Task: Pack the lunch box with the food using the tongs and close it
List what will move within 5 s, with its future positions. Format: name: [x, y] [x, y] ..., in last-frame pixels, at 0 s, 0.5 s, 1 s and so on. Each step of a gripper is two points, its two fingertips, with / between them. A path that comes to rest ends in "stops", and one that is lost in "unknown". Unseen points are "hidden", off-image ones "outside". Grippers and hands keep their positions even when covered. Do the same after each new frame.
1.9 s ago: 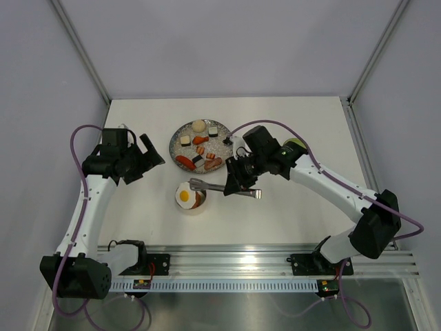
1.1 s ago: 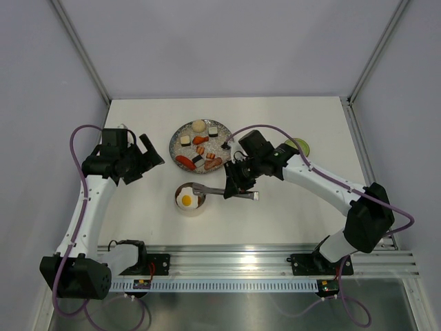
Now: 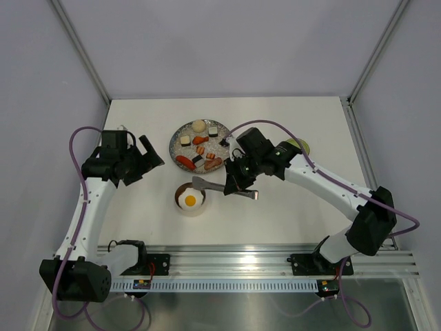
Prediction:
metal tongs: [225, 189] [222, 188] [237, 161] [275, 166] [274, 166] [265, 169] stops
round green lid: [296, 149] [296, 149] hidden [296, 149] [296, 149] [296, 149] hidden [296, 149] [295, 149] [293, 147] [286, 145]
robot's left gripper: [142, 176]/[162, 162] [142, 176]/[163, 162] [142, 176]/[163, 162] [143, 175]/[163, 161] [144, 178]/[164, 164] [144, 178]/[164, 165] [144, 178]/[164, 165] [144, 178]/[164, 165] [144, 179]/[165, 165] [143, 180]/[164, 166] [166, 171]/[187, 161]
robot's right gripper: [226, 192]/[227, 192] [223, 193]/[223, 193] [237, 165]/[238, 164] [274, 170]/[276, 170] [271, 171]/[274, 171] [258, 156]/[277, 157] [289, 140]/[301, 143] [305, 152]/[315, 158] [299, 156]/[307, 161] [305, 155]/[305, 155] [305, 149]/[305, 149]

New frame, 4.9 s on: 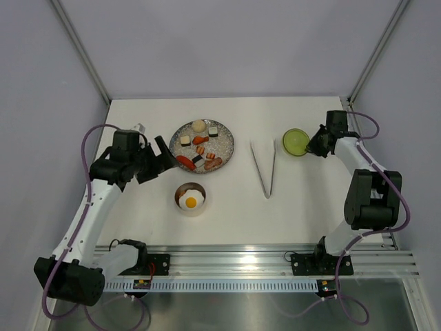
round green lid: [296, 142] [246, 156] [230, 168] [227, 169] [217, 171] [176, 170] hidden hidden [191, 183] [186, 187] [186, 189]
robot's left gripper: [158, 174]/[179, 163] [186, 165]/[205, 157] [202, 165]/[218, 157] [216, 171]/[226, 166] [211, 170]/[214, 169] [169, 164]/[174, 164] [177, 172]/[182, 174] [184, 178]/[187, 179] [189, 187]/[193, 189] [184, 190]/[188, 192] [186, 192]/[189, 194]
robot's right gripper: [307, 150]/[307, 150] [259, 159]/[259, 159] [243, 170]/[243, 170] [241, 169]/[241, 169] [233, 167]/[252, 170] [248, 168]/[269, 170] [248, 169]/[269, 172] [268, 166]/[288, 174] stops

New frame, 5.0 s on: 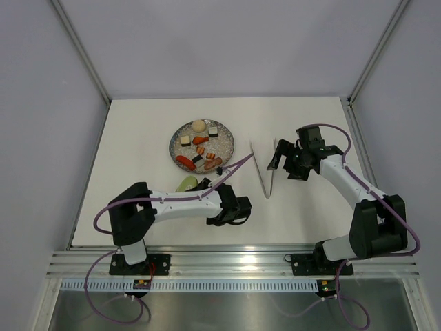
robot's left gripper: [186, 192]/[189, 194] [181, 190]/[194, 198] [178, 192]/[194, 207] [185, 200]/[203, 218] [175, 170]/[200, 173] [159, 185]/[177, 172] [169, 186]/[184, 172] [172, 190]/[186, 175] stops
robot's right gripper: [269, 168]/[288, 176] [269, 169]/[288, 177] [269, 169]/[288, 176] [269, 168]/[289, 176] [246, 183]/[263, 185] [224, 201]/[224, 201] [210, 206]/[210, 206] [204, 204]/[204, 204] [206, 202]/[206, 202] [194, 194]/[194, 194] [197, 197]/[197, 197]

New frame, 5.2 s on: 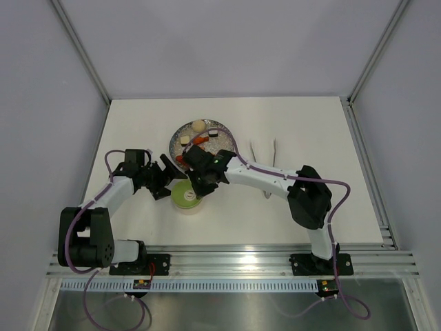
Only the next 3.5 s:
robot's left gripper: [173, 192]/[186, 177] [166, 190]/[179, 174] [154, 187]/[167, 171] [153, 186]/[166, 170] [152, 187]/[166, 171] [143, 177]/[159, 162] [129, 178]/[149, 164] [127, 177]/[153, 168]
robot's right gripper: [198, 197]/[198, 197] [185, 189]/[185, 189] [190, 197]/[190, 197] [187, 176]/[188, 176] [196, 185]/[197, 184] [217, 155]/[237, 149] [269, 165]/[292, 166] [277, 160]/[300, 167]

